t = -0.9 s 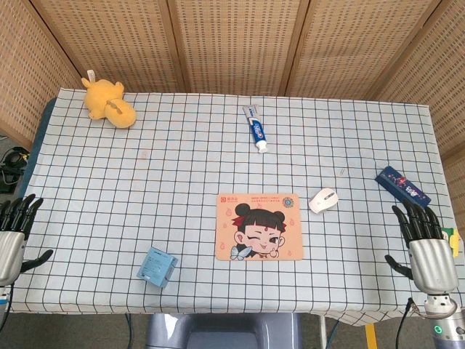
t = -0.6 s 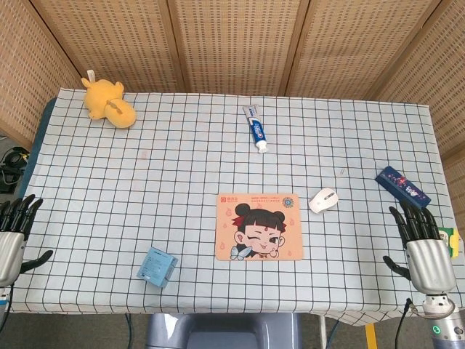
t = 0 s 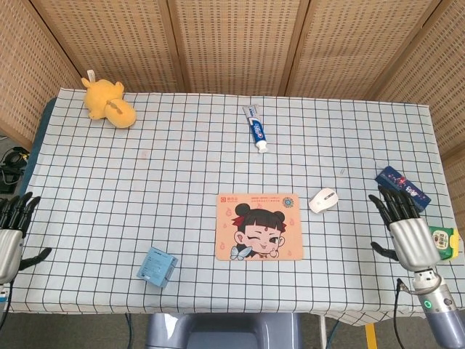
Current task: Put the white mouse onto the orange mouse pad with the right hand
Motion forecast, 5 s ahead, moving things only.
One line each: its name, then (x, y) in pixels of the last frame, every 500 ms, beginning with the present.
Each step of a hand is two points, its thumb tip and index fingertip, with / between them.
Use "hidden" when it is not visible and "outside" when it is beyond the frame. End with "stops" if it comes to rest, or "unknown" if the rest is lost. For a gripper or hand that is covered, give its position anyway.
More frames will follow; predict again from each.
white computer mouse: (323, 200) (323, 200) (323, 200) (323, 200) (323, 200) (323, 200) (312, 198) (271, 218) (256, 234) (255, 235) (259, 232)
right robot hand: (372, 244)/(369, 196) (354, 225)/(342, 188) (340, 219)/(327, 187) (332, 216)/(317, 184) (329, 215)/(316, 189) (324, 213)/(315, 191) (314, 209)/(303, 189) (271, 224)/(261, 210) (254, 237)/(239, 227) (253, 238)/(237, 229) (258, 237)/(240, 228)

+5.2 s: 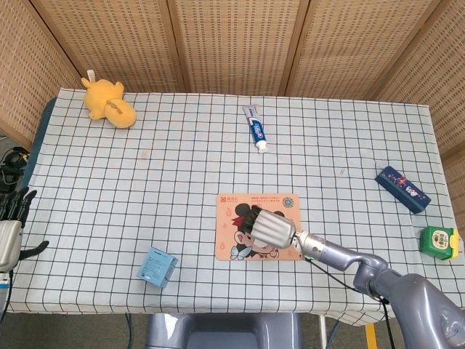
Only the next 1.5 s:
right robot hand: (261, 237)/(242, 228) (260, 238)/(233, 214) (272, 229)/(248, 198) (335, 222)/(327, 183)

